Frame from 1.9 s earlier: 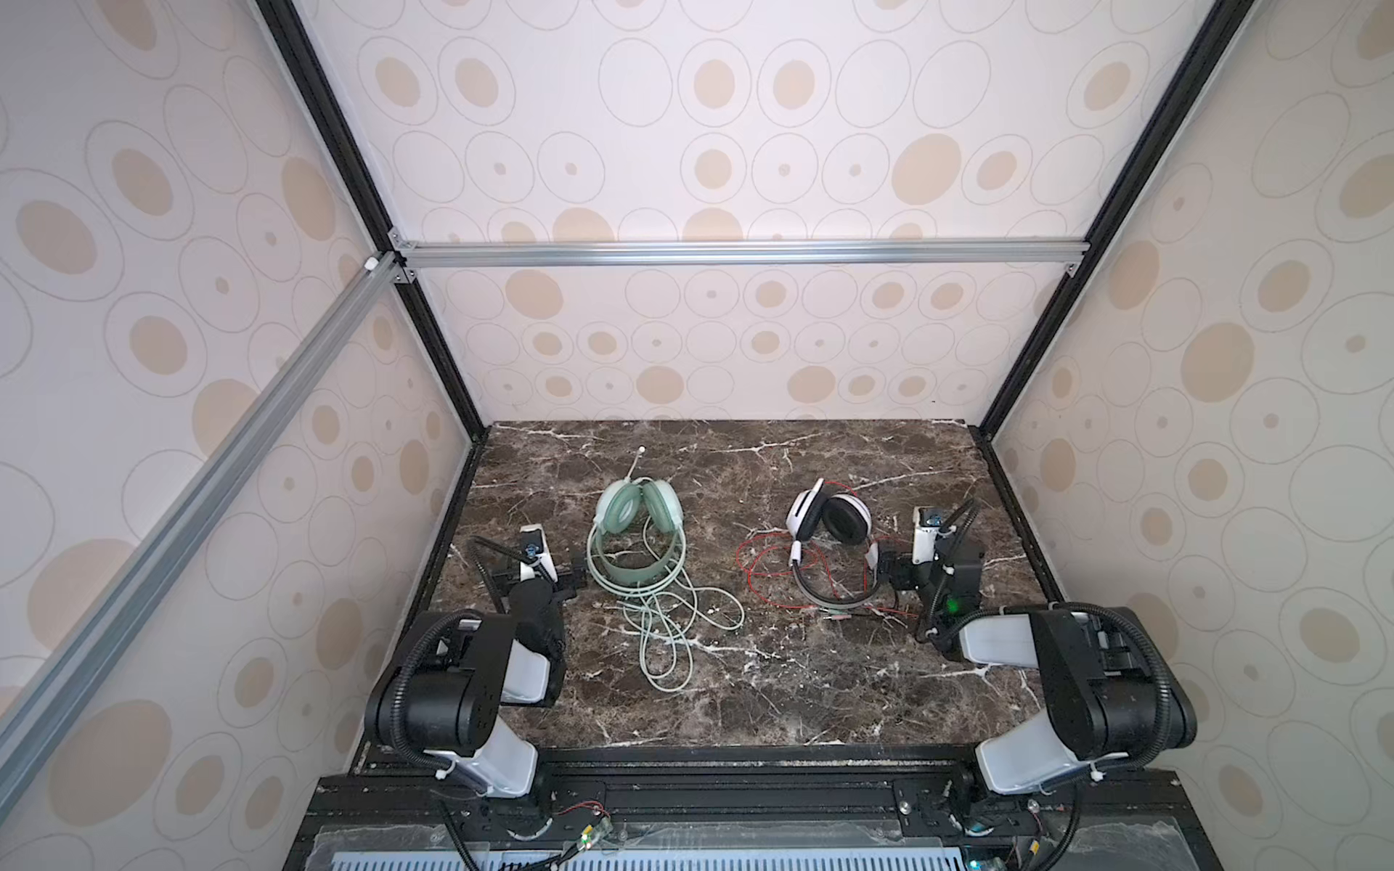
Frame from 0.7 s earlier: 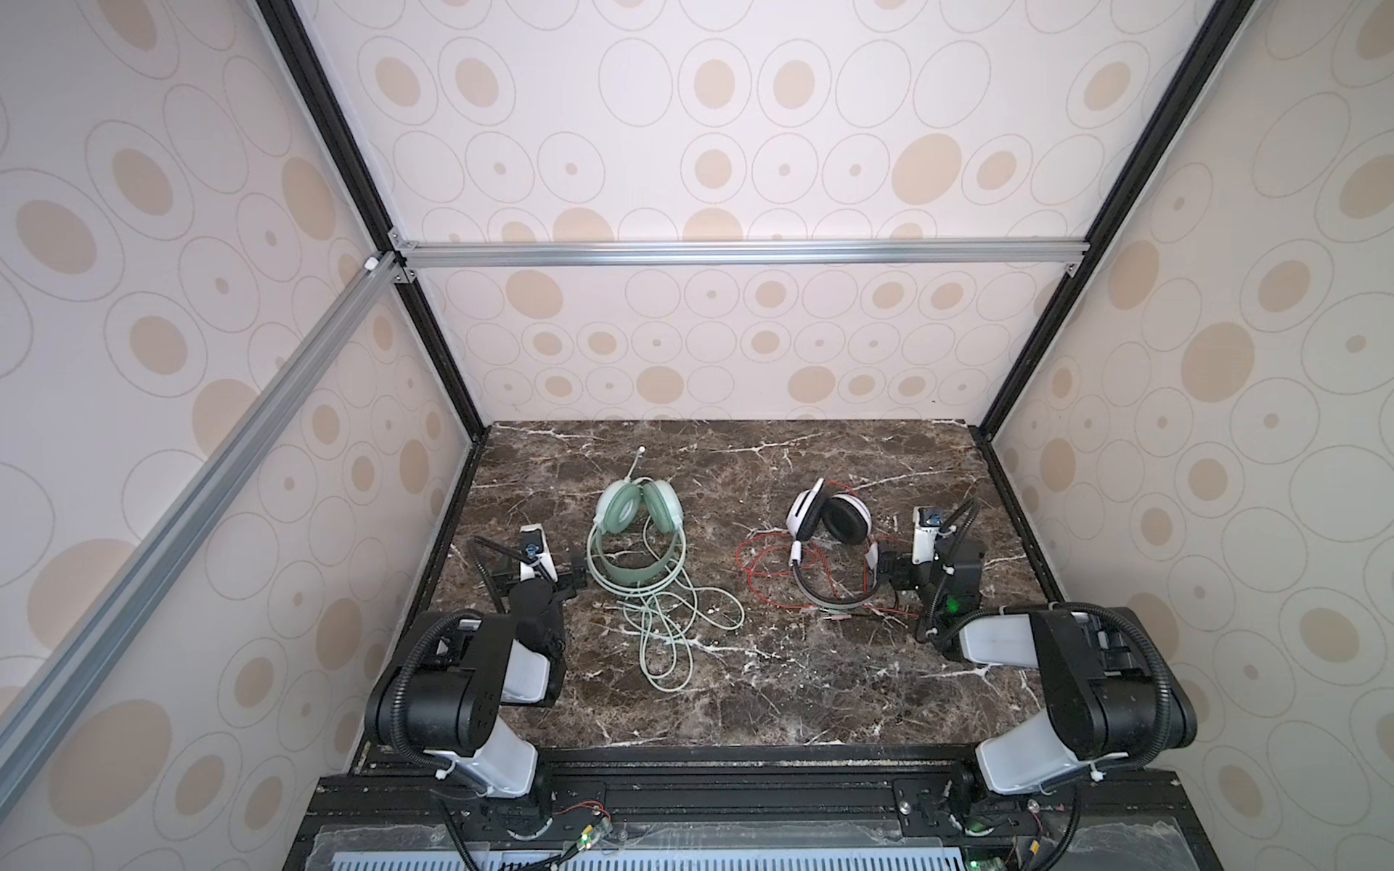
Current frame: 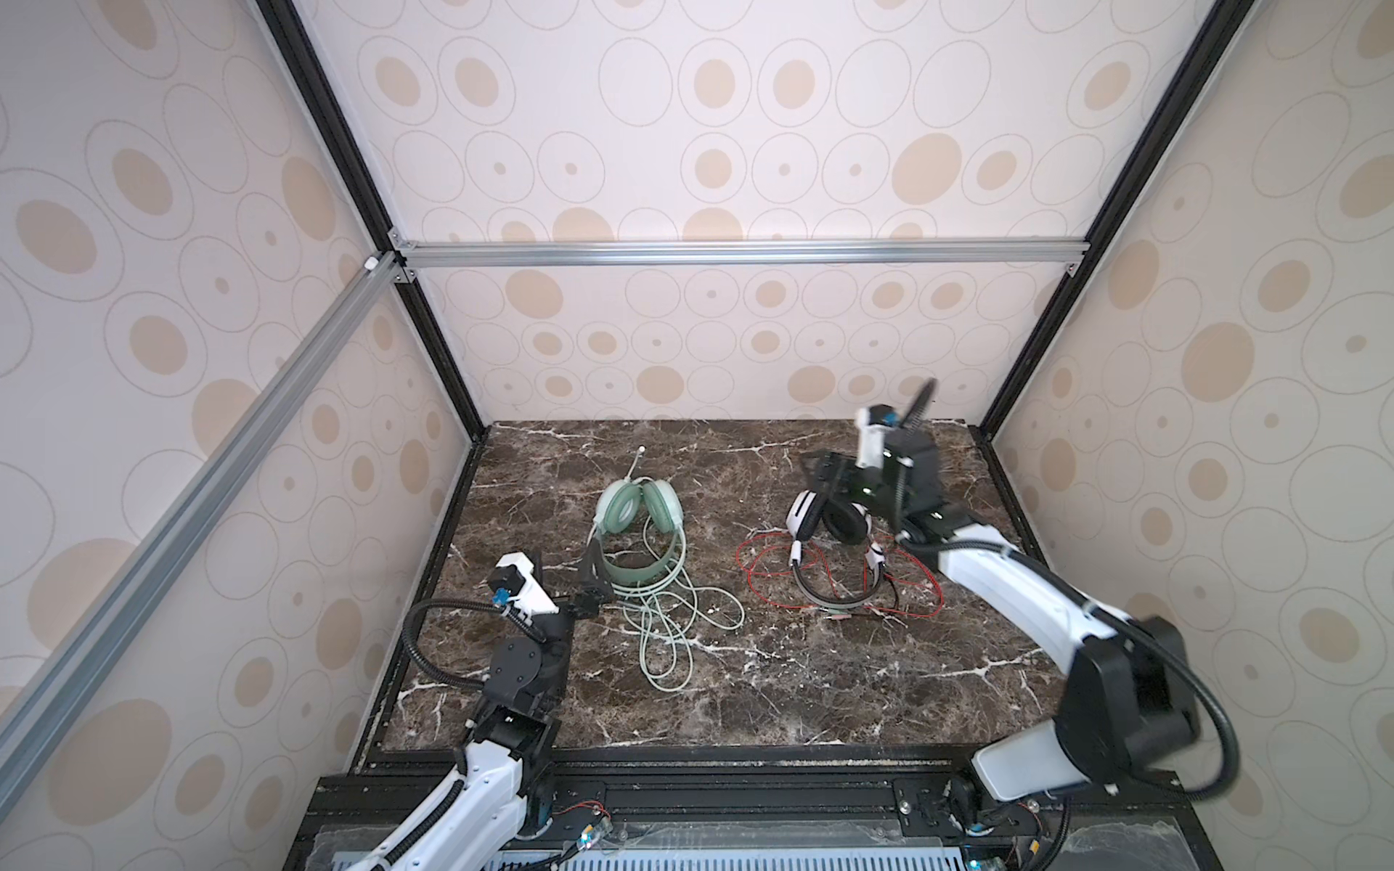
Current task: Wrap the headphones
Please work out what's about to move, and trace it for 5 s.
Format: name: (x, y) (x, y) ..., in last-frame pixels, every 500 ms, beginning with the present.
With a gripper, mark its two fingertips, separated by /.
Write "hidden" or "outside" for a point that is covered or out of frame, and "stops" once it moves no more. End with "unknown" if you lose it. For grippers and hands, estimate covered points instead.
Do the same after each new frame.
mint green headphones with cable: (640, 544) (640, 544) (640, 544) (640, 544) (640, 544) (666, 547) (711, 525) (731, 507) (731, 497) stops
robot's left gripper: (538, 552)/(593, 542) (536, 569)/(586, 555) (536, 569)/(582, 552) (538, 567)/(583, 550) (546, 572)/(592, 556) (571, 563)/(618, 548) (641, 493)/(689, 472) (678, 542)/(730, 519) (679, 542)/(730, 515) (670, 529)/(716, 506) (681, 543)/(726, 519)
robot's right gripper: (796, 458)/(837, 465) (635, 511)/(673, 494) (629, 497)/(667, 483) (641, 495)/(676, 484) (644, 504)/(677, 496) (671, 506)/(685, 503) (760, 471)/(778, 472) (772, 478)/(790, 479) (773, 466)/(793, 466) (784, 460)/(804, 461) (788, 460)/(808, 462)

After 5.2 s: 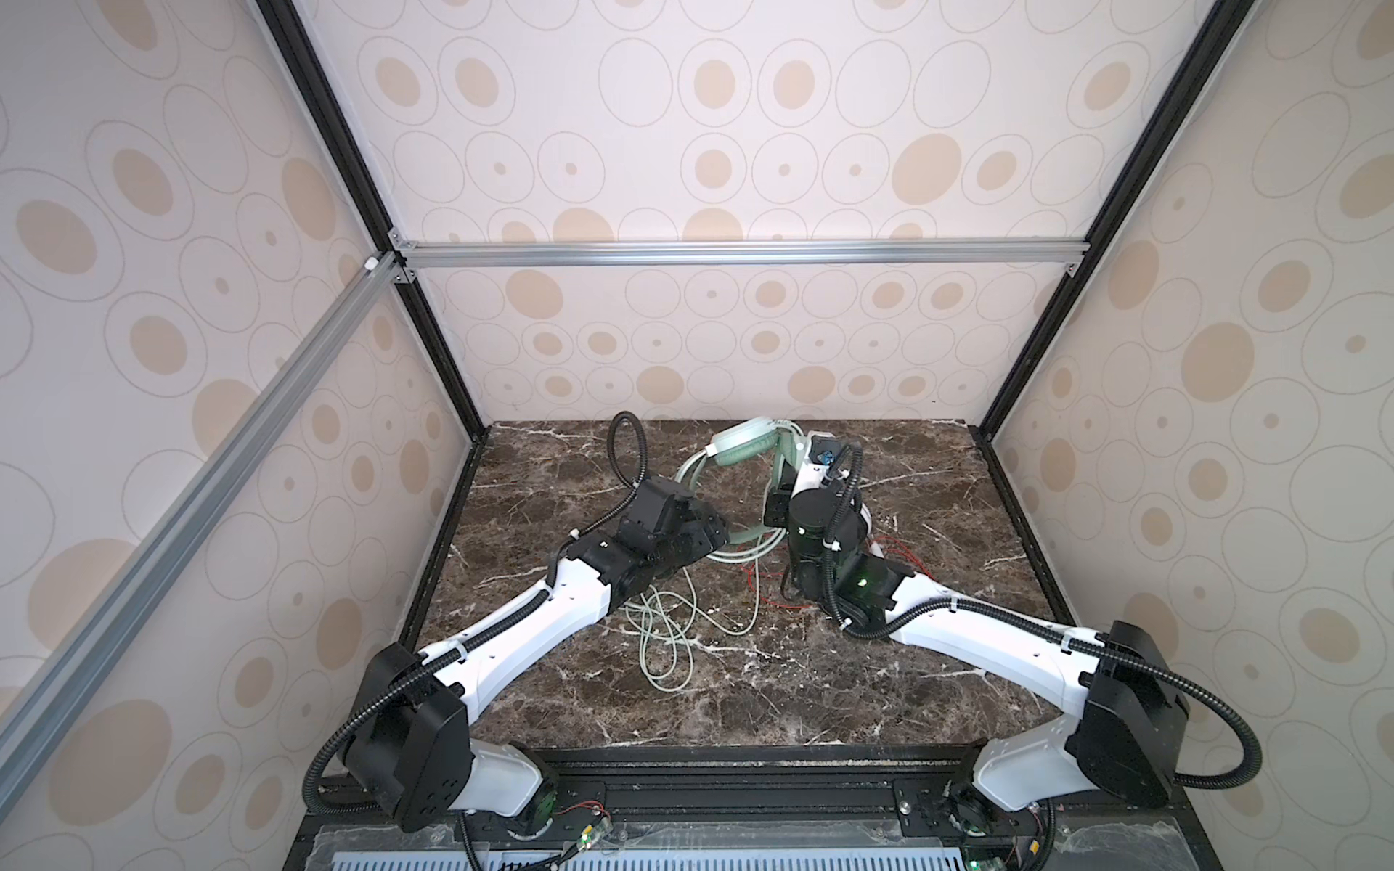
mint green headphones with cable: (736, 490) (736, 492) (747, 488) (702, 479) (684, 470) (673, 462) (661, 454) (656, 457) (663, 492) (695, 525) (733, 549)
robot's left gripper: (682, 546)/(723, 521) (687, 540)/(714, 523) (700, 531)/(702, 529) (638, 512)/(641, 511) (614, 507)/(617, 505) (601, 521)/(604, 519) (589, 502)/(593, 500) (580, 501)/(583, 499) (570, 516)/(574, 515) (612, 510)/(615, 510) (651, 527)/(654, 528)
robot's right gripper: (788, 461)/(808, 463) (787, 461)/(807, 463) (795, 465)/(816, 468) (793, 505)/(839, 492) (790, 569)/(818, 571) (740, 587)/(764, 586) (721, 597)/(741, 594) (749, 587)/(751, 587) (826, 517)/(829, 516) (786, 515)/(788, 512) (790, 457)/(792, 455)

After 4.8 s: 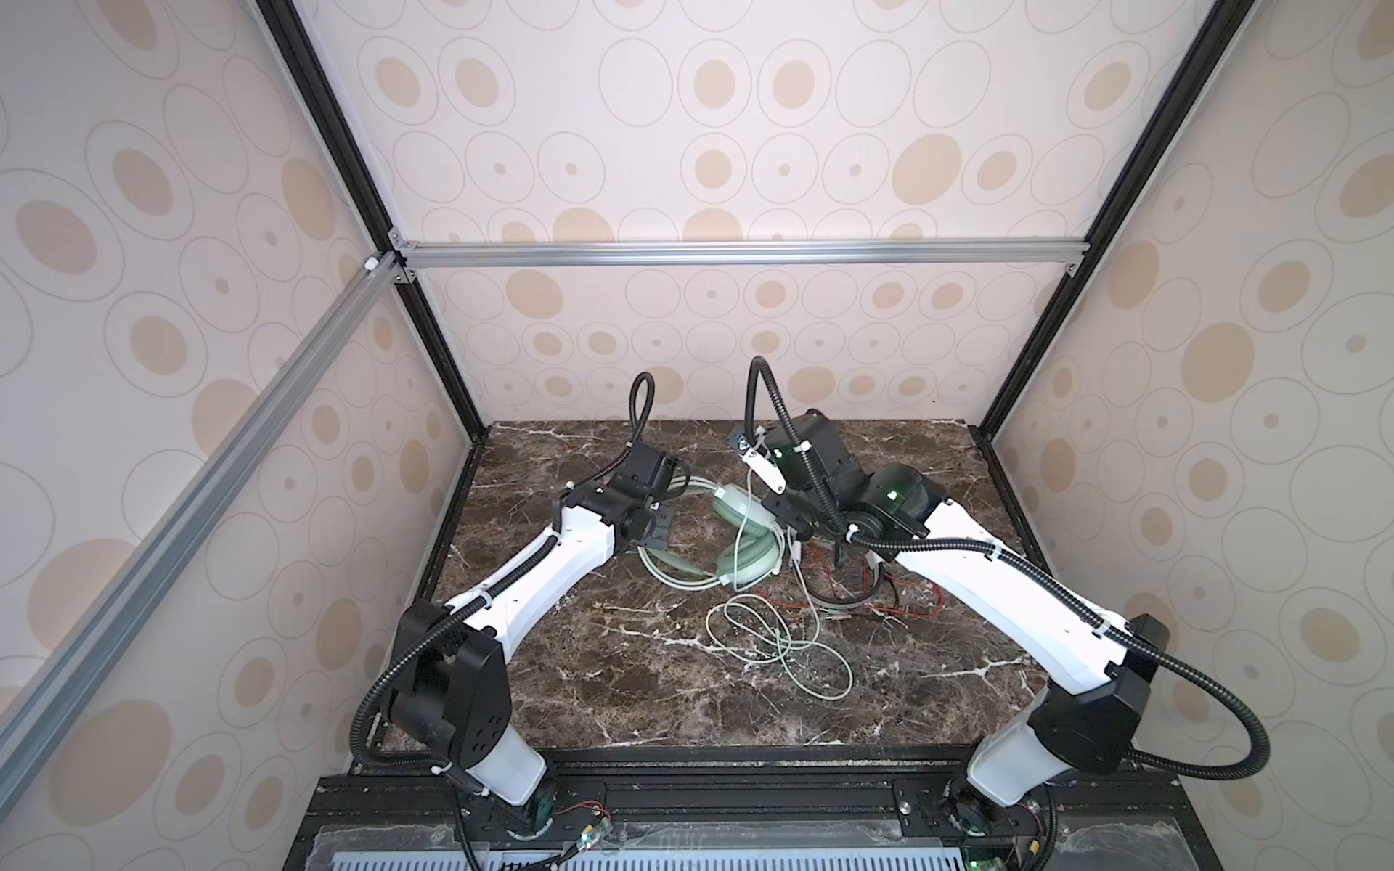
mint green headphones with cable: (725, 542) (745, 560) (756, 566) (762, 541) (728, 506) (688, 468) (673, 459) (646, 447) (617, 445) (602, 459) (636, 470)
robot's left gripper: (641, 522)/(644, 523) (665, 534)/(669, 535) (679, 538)/(682, 539) (688, 524)/(691, 525) (633, 471)/(636, 471) (609, 473)/(612, 473) (596, 463)/(599, 463) (586, 462)/(590, 461) (535, 474)/(539, 472) (507, 495)/(511, 493) (540, 499)/(544, 498)
robot's right gripper: (786, 469)/(788, 466) (760, 454)/(762, 452) (768, 427)/(771, 426) (760, 501)/(785, 496) (772, 533)/(794, 528) (732, 559)/(751, 550) (737, 568)/(757, 559) (745, 577)/(747, 575) (747, 600)/(749, 597) (757, 587)/(759, 585) (723, 548)/(724, 545)

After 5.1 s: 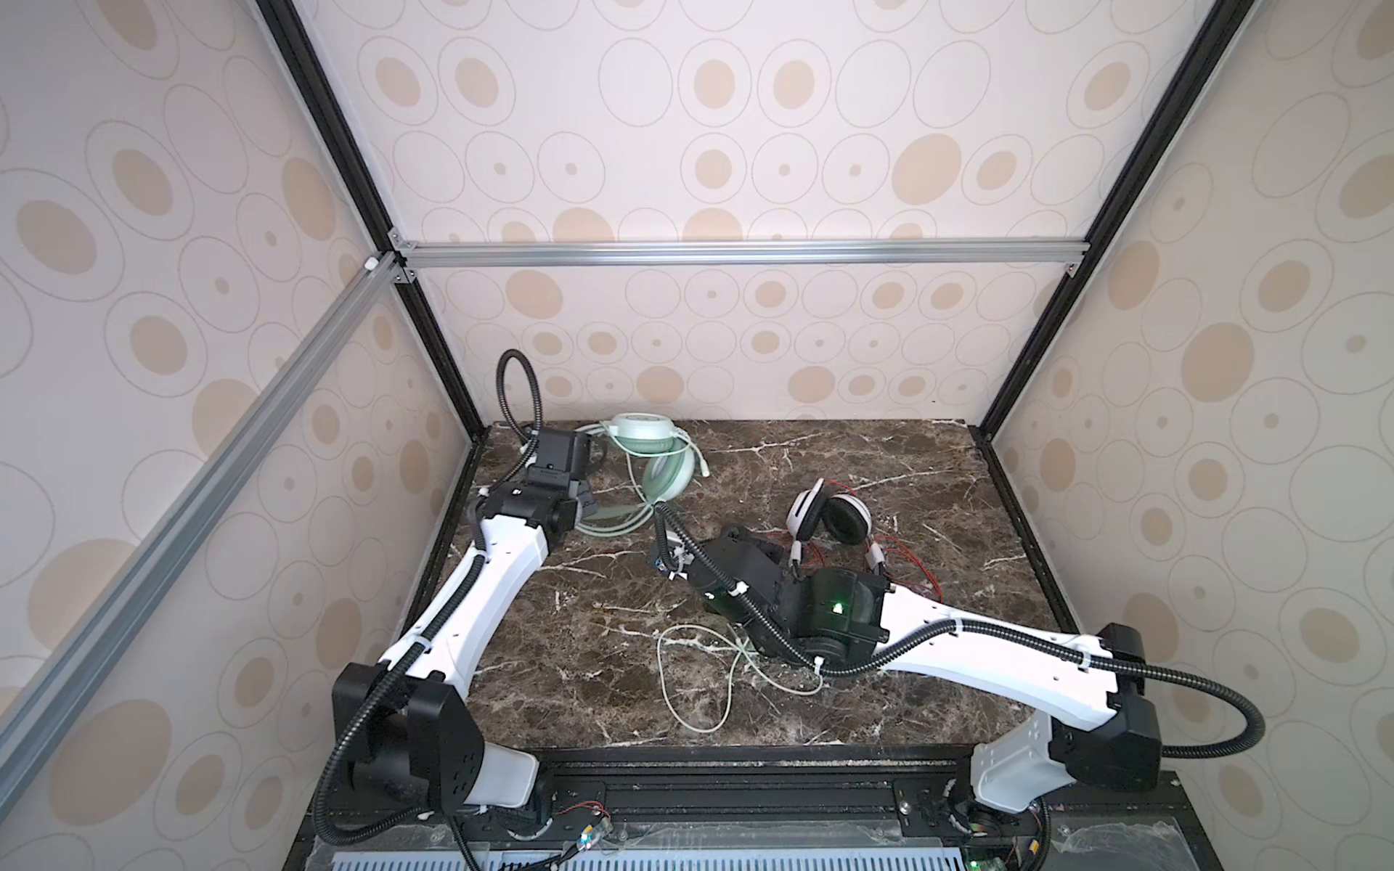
mint green headphones with cable: (642, 473) (671, 499) (712, 516) (735, 520) (738, 520) (739, 520) (740, 520) (742, 522) (750, 528) (740, 486) (720, 455)
robot's left gripper: (556, 498)/(560, 496) (601, 501)/(605, 501) (637, 501)/(641, 501) (656, 504)/(660, 505) (658, 505)/(661, 506) (658, 505)/(662, 506) (658, 506)/(662, 507) (660, 502)/(663, 503) (673, 509)/(676, 510) (657, 469)/(661, 470) (631, 446)/(635, 446)
robot's right gripper: (720, 541)/(721, 538) (739, 473)/(740, 470) (756, 449)/(758, 446) (749, 410)/(751, 407) (731, 418)/(733, 415) (735, 424)/(737, 422) (713, 422)/(716, 419) (745, 407)/(747, 405) (762, 422)/(787, 415) (776, 497)/(799, 496) (722, 571)/(739, 565)

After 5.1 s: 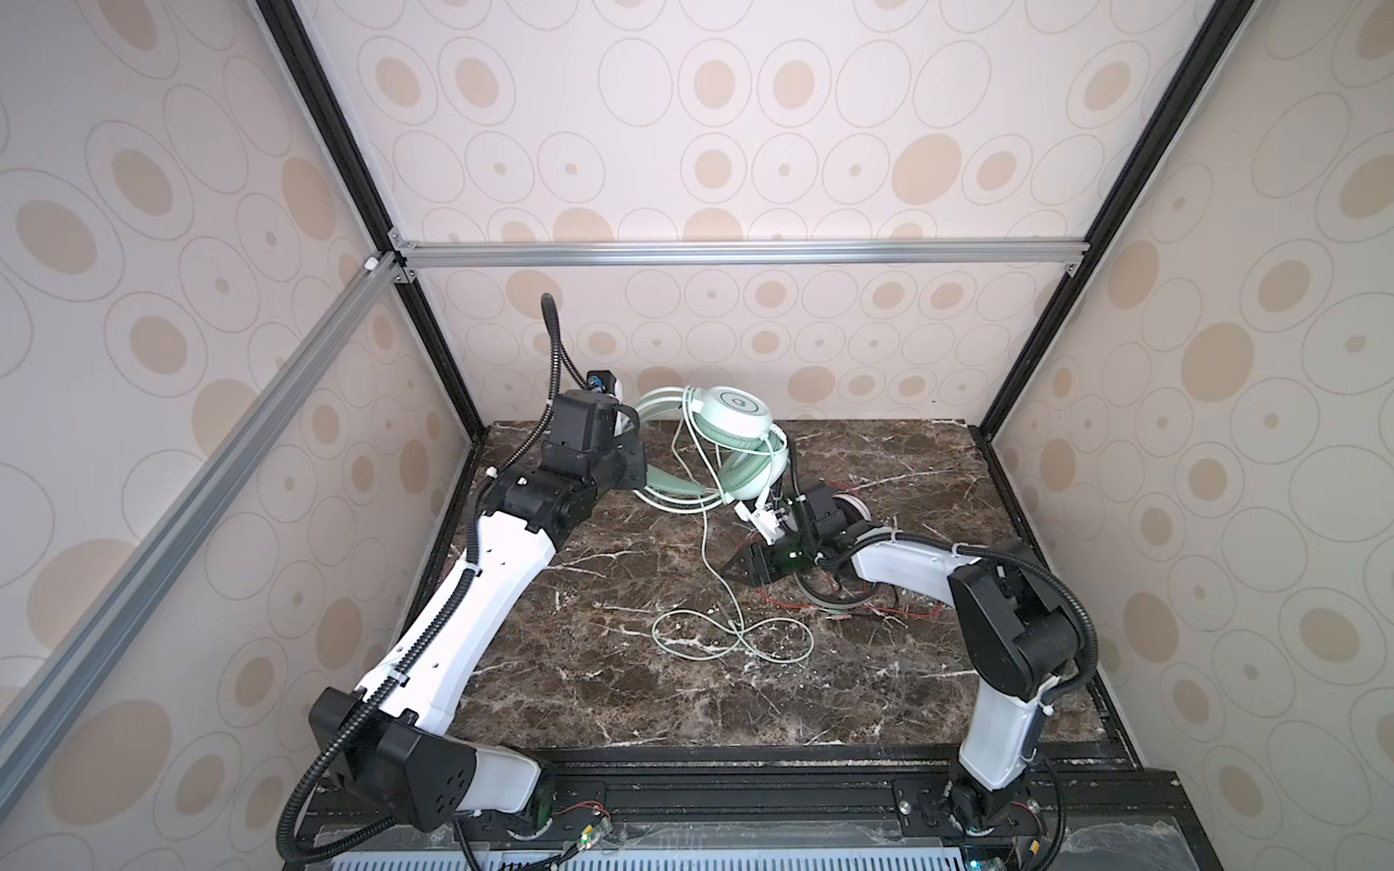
mint green headphones with cable: (717, 451) (687, 440) (668, 431) (667, 431) (660, 430) (645, 428) (628, 428) (610, 427) (599, 430) (603, 451) (645, 481)
robot's left gripper: (626, 448)/(631, 448) (597, 455)/(601, 454) (592, 457)/(595, 456) (588, 457)/(592, 455) (577, 457)/(580, 455) (570, 456)/(574, 454) (539, 462)/(543, 460) (526, 470)/(529, 468) (517, 474)/(520, 472) (518, 482)/(522, 481) (553, 491)/(556, 491)
robot's right gripper: (721, 574)/(738, 568) (716, 573)/(730, 566) (721, 591)/(734, 585) (722, 612)/(729, 608) (735, 572)/(736, 571) (722, 503)/(723, 501) (735, 559)/(737, 557) (792, 525)/(795, 522) (807, 516)/(809, 514) (713, 526)/(714, 523) (686, 464)/(687, 460)

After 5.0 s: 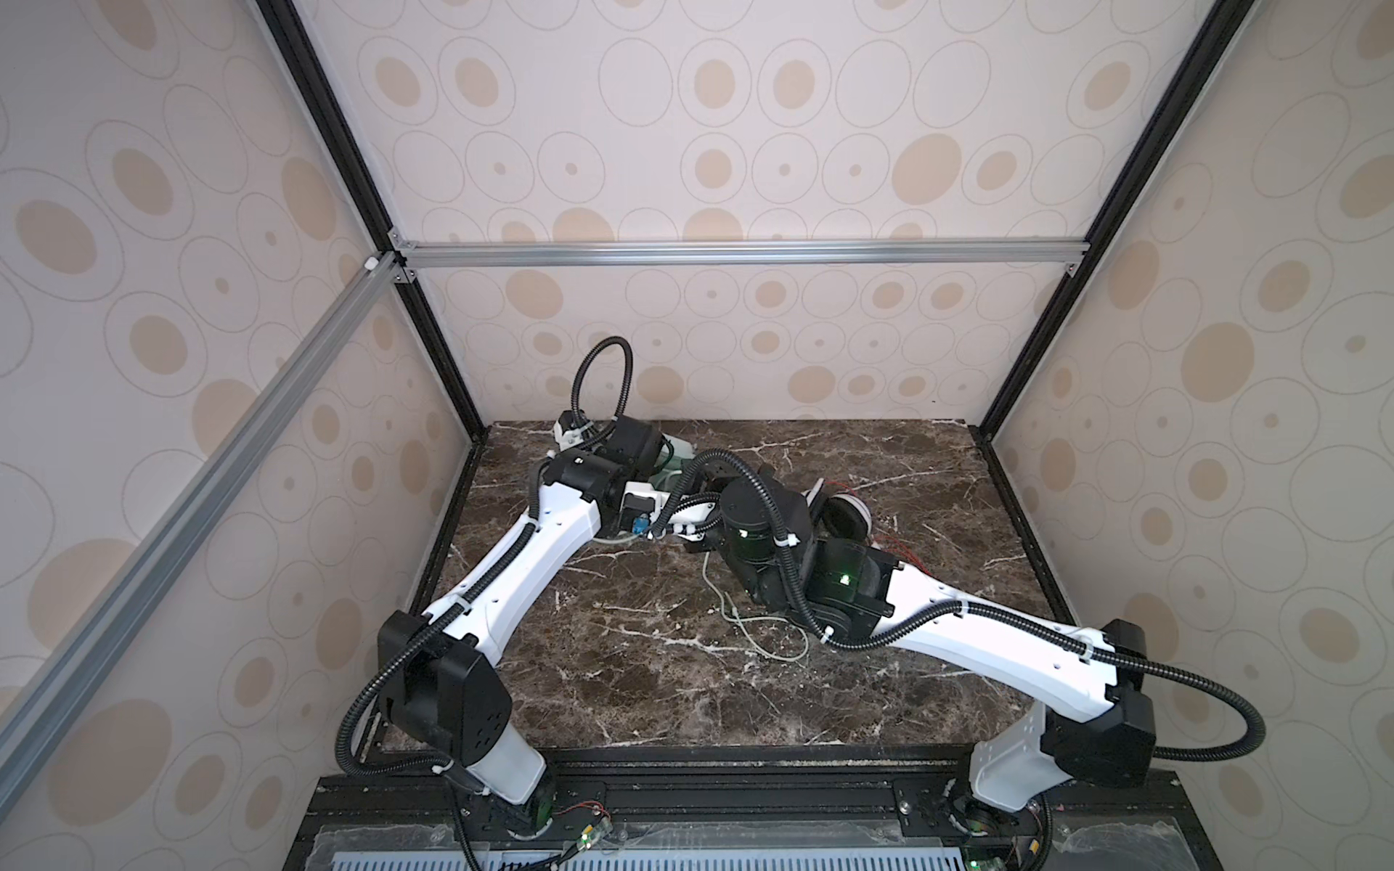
mint green headphones with cable: (645, 481) (642, 503) (669, 532) (715, 551) (718, 546) (710, 489) (702, 433) (703, 430) (705, 431) (688, 427) (648, 427)
robot's left gripper: (553, 491)/(556, 491) (535, 508)/(539, 508) (578, 521)/(581, 521) (630, 525)/(634, 526) (631, 519)/(635, 520) (609, 469)/(614, 470) (599, 430)/(603, 429) (602, 429)/(606, 428) (603, 428)/(608, 428) (588, 425)/(593, 425) (541, 437)/(545, 436)
robot's right gripper: (686, 464)/(687, 461) (710, 459)/(711, 456) (720, 451)/(721, 448) (722, 434)/(724, 431) (722, 452)/(740, 435) (758, 509)/(770, 510) (713, 574)/(727, 563) (698, 579)/(712, 568) (677, 550)/(690, 543) (686, 566)/(688, 565) (740, 584)/(741, 583)

